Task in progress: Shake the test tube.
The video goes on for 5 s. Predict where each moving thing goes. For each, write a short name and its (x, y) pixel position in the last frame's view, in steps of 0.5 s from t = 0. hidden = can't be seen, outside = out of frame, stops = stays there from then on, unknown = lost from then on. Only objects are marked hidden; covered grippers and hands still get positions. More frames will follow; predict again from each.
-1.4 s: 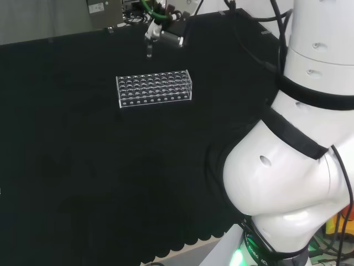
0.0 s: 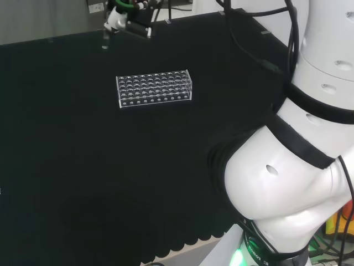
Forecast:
clear glass test tube: (106, 39) (154, 34) (212, 29) (199, 32) (141, 42) (120, 46) (154, 42) (199, 37) (182, 37) (142, 39) (128, 40)
robot's hand: (115, 29) (161, 24) (220, 18) (209, 21) (143, 33) (127, 35) (139, 36) (208, 27) (194, 27) (145, 30) (131, 31)

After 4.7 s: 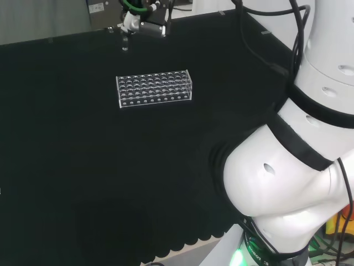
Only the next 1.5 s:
clear glass test tube: (125, 40) (140, 37) (170, 33) (193, 34)
robot's hand: (133, 30) (142, 30) (176, 20) (202, 24)

